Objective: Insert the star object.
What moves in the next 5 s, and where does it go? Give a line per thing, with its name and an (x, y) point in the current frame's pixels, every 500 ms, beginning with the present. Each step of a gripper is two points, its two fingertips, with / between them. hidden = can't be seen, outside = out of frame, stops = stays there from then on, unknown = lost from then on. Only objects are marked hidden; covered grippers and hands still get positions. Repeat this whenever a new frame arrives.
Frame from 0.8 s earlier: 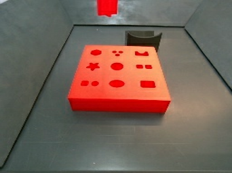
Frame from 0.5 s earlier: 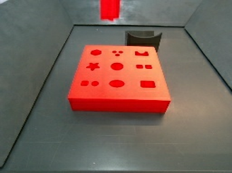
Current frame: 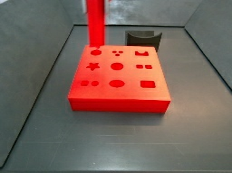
red star-shaped peg: (96, 22) (95, 32) (95, 38) (94, 43) (93, 47) (92, 49) (90, 49) (94, 53) (92, 60) (92, 62) (93, 60)
gripper: (106, 12)/(87, 11) (101, 24)/(84, 25) (101, 33)/(86, 32) (102, 36)/(88, 34) (100, 43)/(87, 40) (99, 45)/(86, 42) (97, 45)/(84, 42) (102, 49)/(89, 45) (98, 59)/(86, 55) (100, 62)/(88, 57) (101, 60)/(89, 56)

